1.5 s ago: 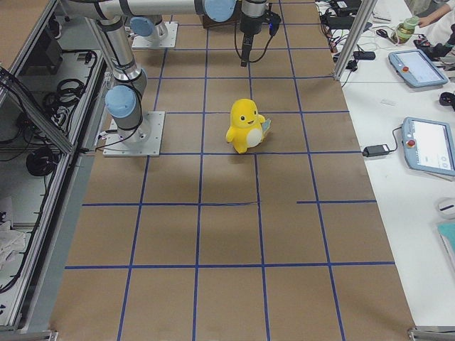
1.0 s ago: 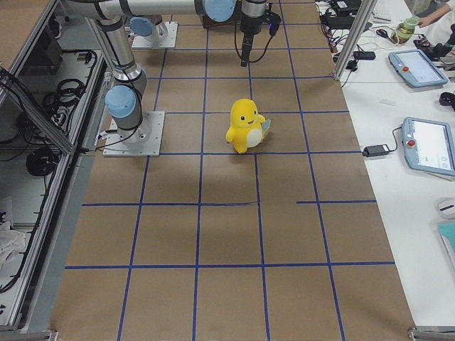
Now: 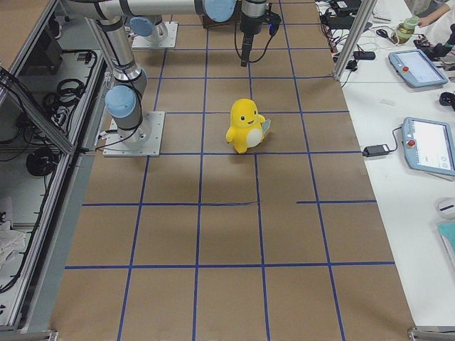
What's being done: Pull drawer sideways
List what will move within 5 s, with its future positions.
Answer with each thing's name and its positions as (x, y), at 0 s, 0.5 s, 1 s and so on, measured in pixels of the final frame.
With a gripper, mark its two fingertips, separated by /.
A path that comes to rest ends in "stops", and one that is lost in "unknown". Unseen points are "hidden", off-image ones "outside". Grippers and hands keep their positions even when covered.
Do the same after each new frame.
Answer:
robot's left gripper: outside outside outside outside outside (233, 3)/(234, 15) (229, 15)/(229, 30) (226, 10)/(224, 26) (229, 0)/(224, 16) outside/(225, 7) outside/(225, 5)

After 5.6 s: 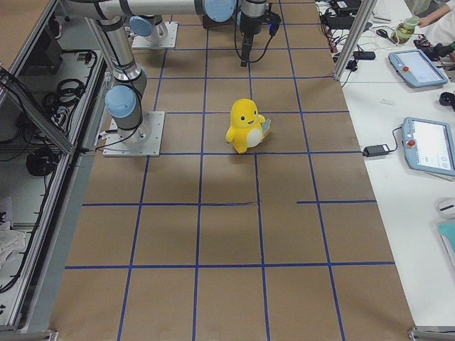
robot's left gripper: outside/(226, 2) outside/(226, 0) outside/(226, 0) outside/(227, 0) outside/(228, 2) outside/(228, 3) (230, 0)/(229, 4) (231, 1)/(229, 6) stops

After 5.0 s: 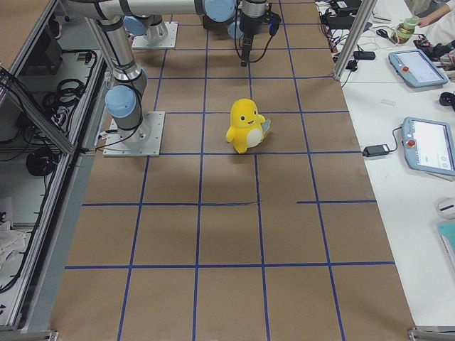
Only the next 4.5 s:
robot's left gripper: (233, 3)/(231, 7) (234, 4)/(232, 8) (234, 5)/(232, 9) (234, 6)/(232, 10) (235, 2)/(231, 16) (233, 0)/(232, 18) outside/(235, 9) outside outside outside

